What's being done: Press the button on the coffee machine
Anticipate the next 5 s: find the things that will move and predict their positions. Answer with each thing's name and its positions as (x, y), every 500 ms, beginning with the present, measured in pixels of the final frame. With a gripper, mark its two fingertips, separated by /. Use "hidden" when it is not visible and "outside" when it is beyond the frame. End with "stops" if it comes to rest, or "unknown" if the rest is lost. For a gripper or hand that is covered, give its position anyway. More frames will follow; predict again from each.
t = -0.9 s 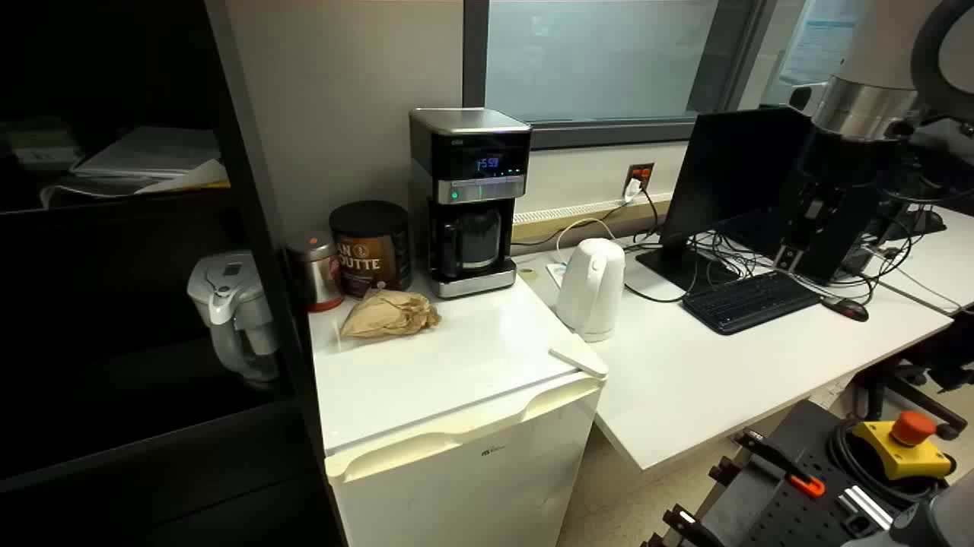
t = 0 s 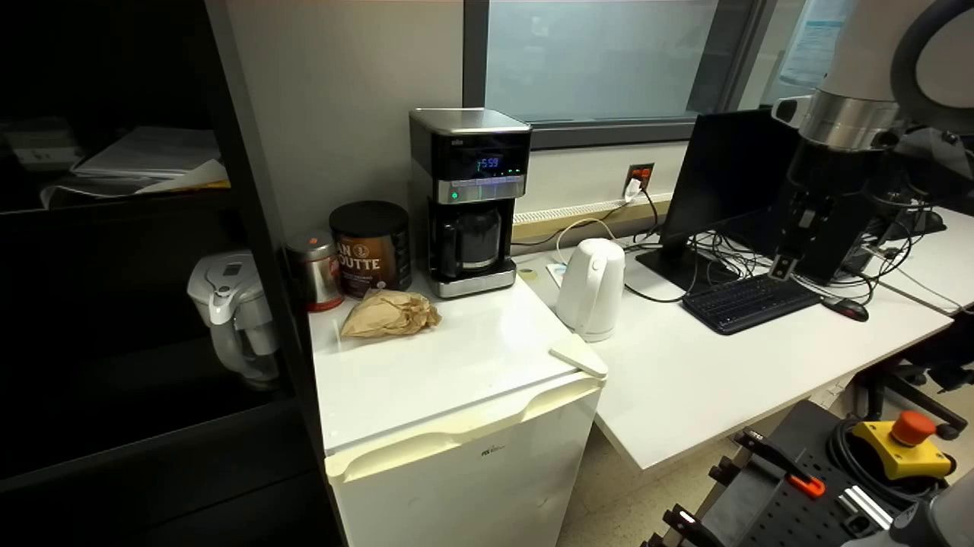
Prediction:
gripper: (789, 245)/(776, 274) (737, 240)/(735, 272) (677, 240)/(690, 272) (620, 232)/(639, 259) (577, 221)/(585, 229) (554, 208)/(554, 209) (537, 193)/(537, 194) (529, 186)/(529, 187) (517, 184)/(517, 184) (509, 182)/(509, 182) (507, 186)/(507, 187)

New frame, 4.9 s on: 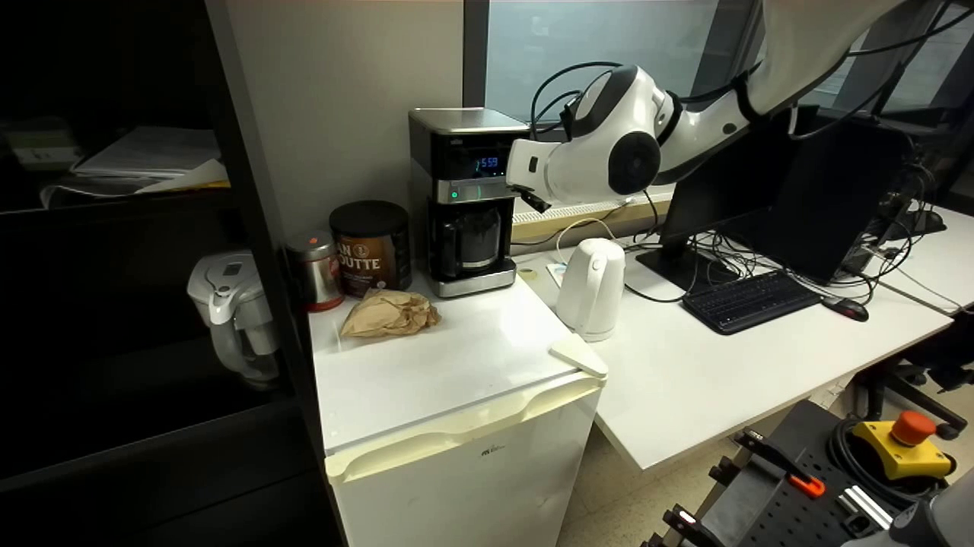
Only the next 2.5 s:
gripper: (508, 185)/(508, 185) (502, 192)/(502, 193) (486, 210)/(486, 211) (483, 230)/(484, 230) (489, 243)/(489, 243) (505, 272)/(506, 273)

